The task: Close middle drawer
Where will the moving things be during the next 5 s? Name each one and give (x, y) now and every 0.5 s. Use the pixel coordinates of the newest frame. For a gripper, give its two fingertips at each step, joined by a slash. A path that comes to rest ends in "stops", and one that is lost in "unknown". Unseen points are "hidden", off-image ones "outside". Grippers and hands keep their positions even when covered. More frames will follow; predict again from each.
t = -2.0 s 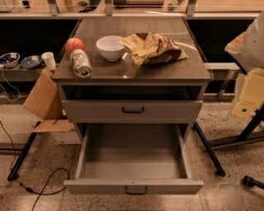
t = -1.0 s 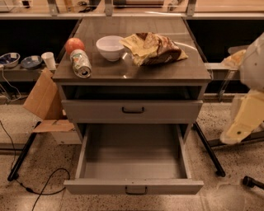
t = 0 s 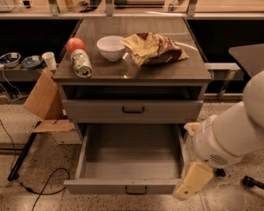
robot gripper: (178, 198)/(174, 193) (165, 209)/(161, 206) (158, 209)/(154, 209) (150, 209)/(147, 209) (143, 209)/(140, 208) (143, 209)/(140, 206) (147, 206)/(145, 202) (152, 205)/(149, 200) (152, 203)/(149, 199) (151, 201)/(148, 197) (149, 199)/(146, 195)

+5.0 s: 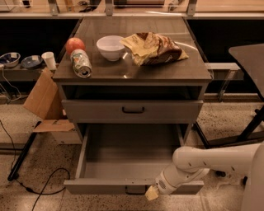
grey drawer with black handle: (134, 159) (134, 157) (134, 152) (133, 149) (133, 146) (133, 144) stops
robot gripper: (149, 199)/(146, 195) (140, 201)/(138, 197) (134, 204)/(132, 201) (129, 201)/(127, 197) (123, 197)/(121, 194) (119, 195)/(117, 191) (118, 194)/(116, 190) (124, 189)/(121, 185) (133, 183)/(131, 179) (142, 179)/(140, 175) (147, 178)/(144, 173)

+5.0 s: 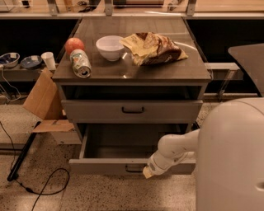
grey drawer with black handle: (133, 144) (133, 143) (133, 141) (133, 138) (133, 134) stops
robot gripper: (147, 178)/(144, 173) (148, 176)/(145, 172) (144, 176)/(142, 171) (138, 177)/(136, 173) (130, 178)/(128, 175) (131, 177)/(129, 174) (139, 173)/(136, 169) (145, 168)/(143, 164) (149, 165)/(146, 160) (151, 162)/(148, 158) (152, 161)/(148, 156)

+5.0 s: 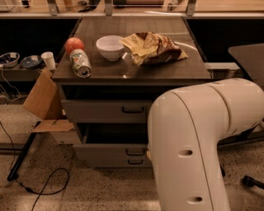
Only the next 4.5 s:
grey drawer with black handle: (133, 133) (133, 131) (133, 127) (133, 125) stops
robot gripper: (152, 161)/(148, 156) (145, 164)/(142, 160) (136, 166)/(134, 163) (133, 166)/(131, 163) (130, 167)/(128, 164) (128, 167)/(126, 164) (125, 166)/(123, 163) (123, 164)/(121, 162) (122, 163)/(120, 160) (121, 162)/(119, 159)

